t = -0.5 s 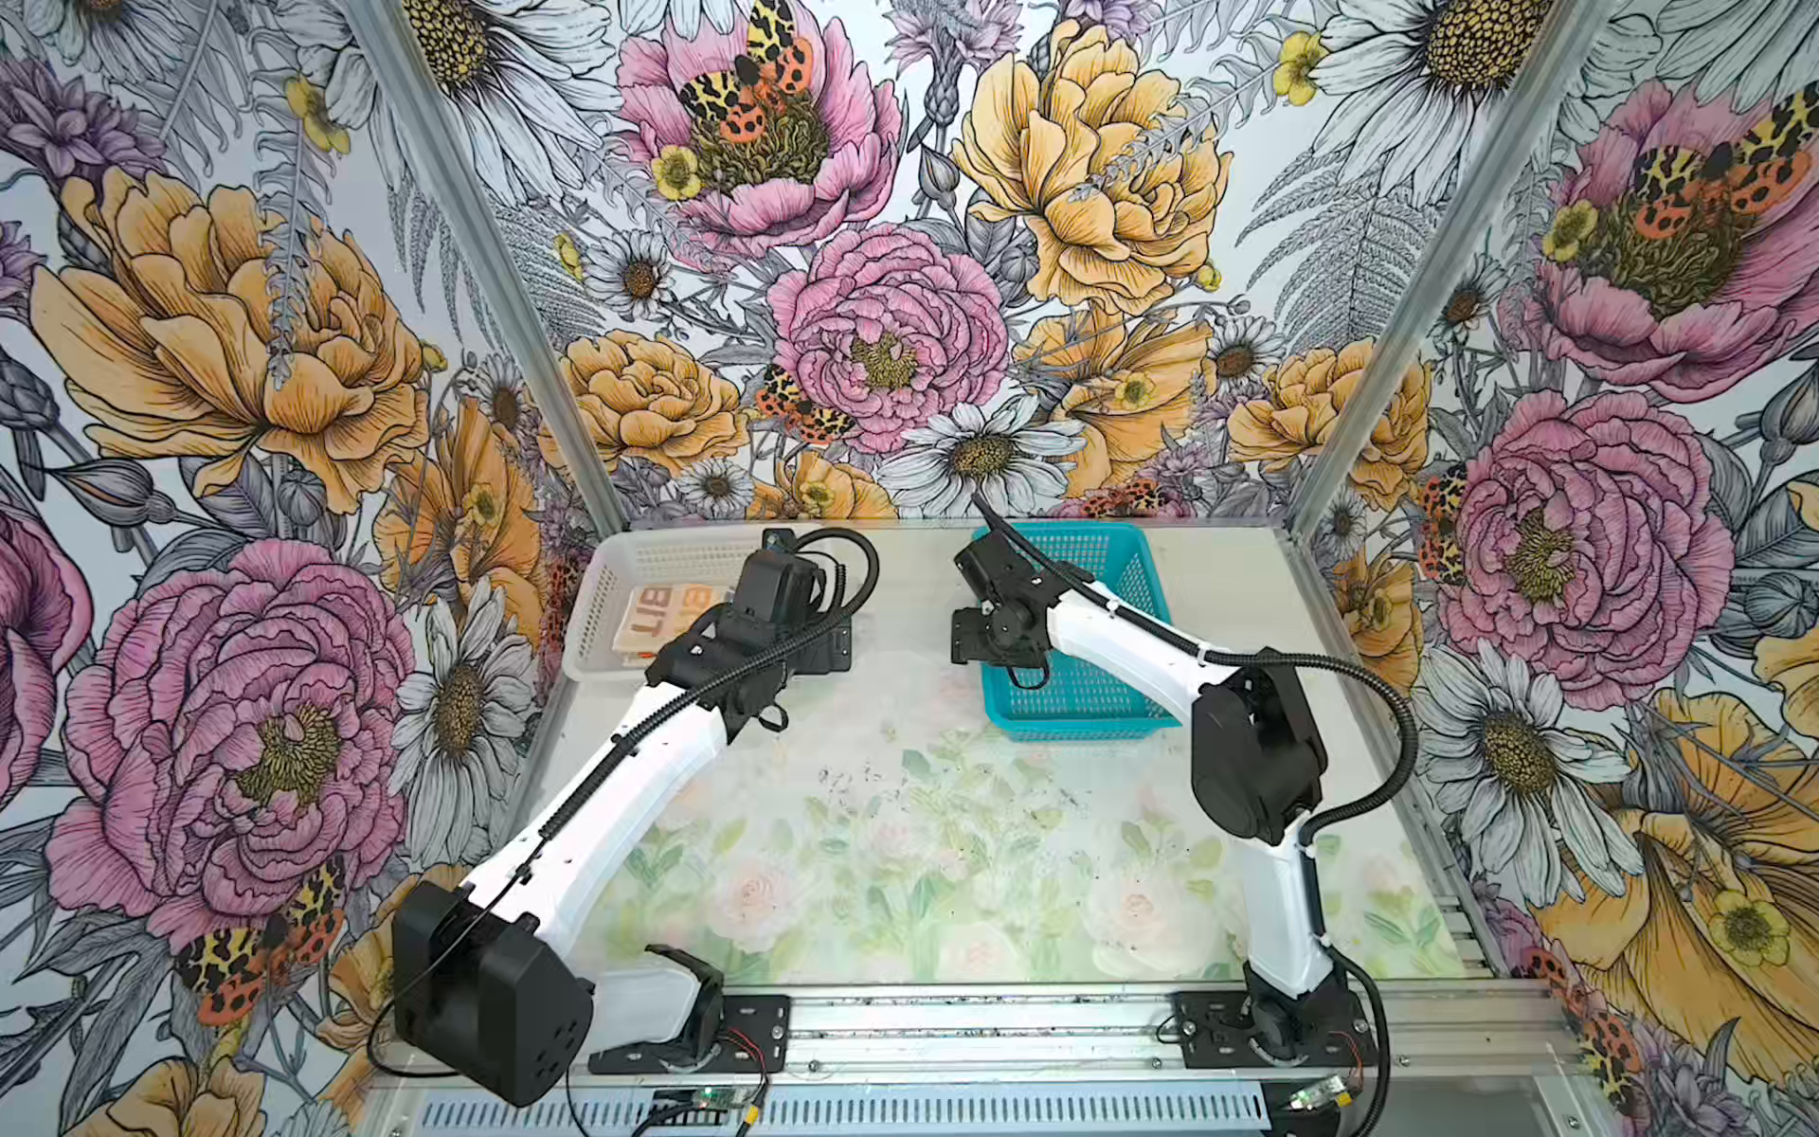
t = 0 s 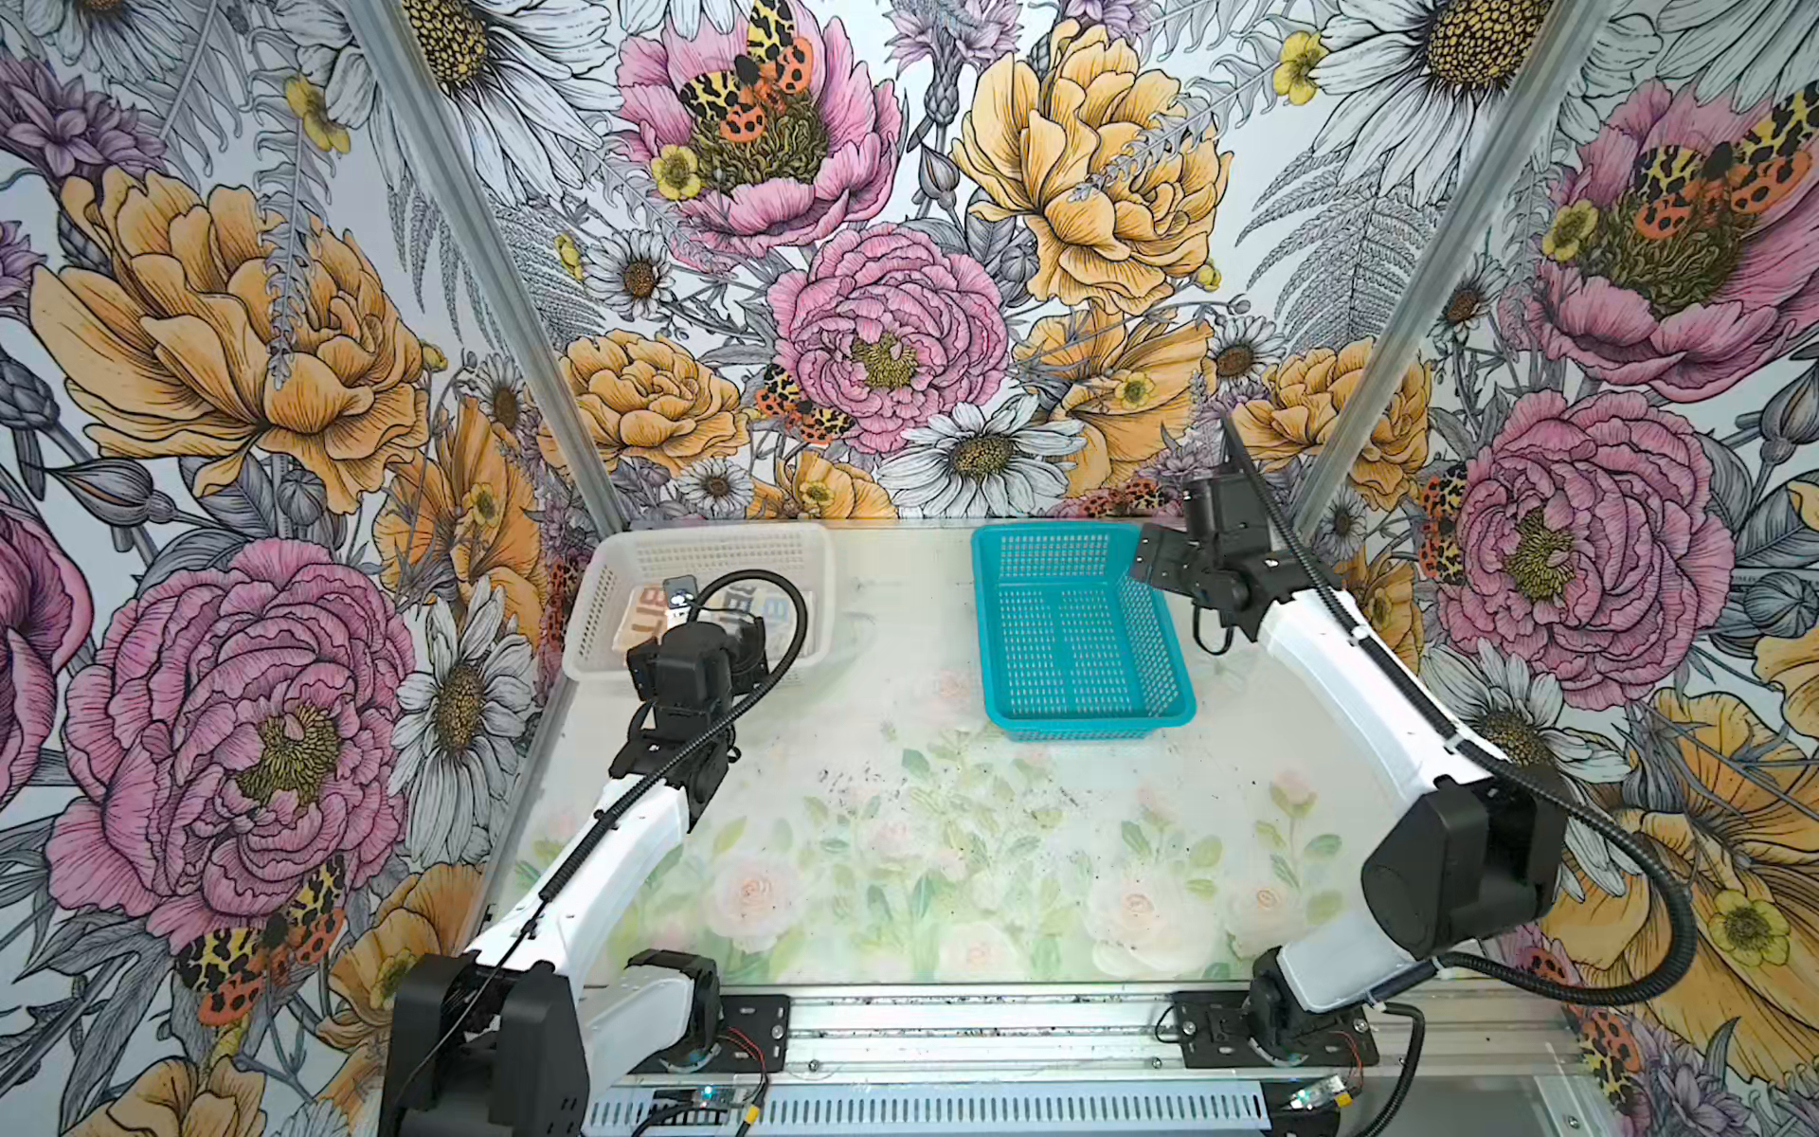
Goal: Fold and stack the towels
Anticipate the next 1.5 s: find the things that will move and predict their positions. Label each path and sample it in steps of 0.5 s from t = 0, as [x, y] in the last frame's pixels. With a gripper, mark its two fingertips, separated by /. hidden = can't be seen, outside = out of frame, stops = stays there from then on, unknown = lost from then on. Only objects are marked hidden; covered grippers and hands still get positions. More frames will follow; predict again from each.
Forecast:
robot's left gripper: [664, 639]/[743, 625] [657, 676]/[731, 661] [671, 657]/[742, 644] [682, 655]/[753, 646]
robot's right gripper: [1139, 553]/[1214, 572] [1228, 672]/[1304, 695] [1213, 659]/[1288, 677] [1205, 664]/[1278, 680]

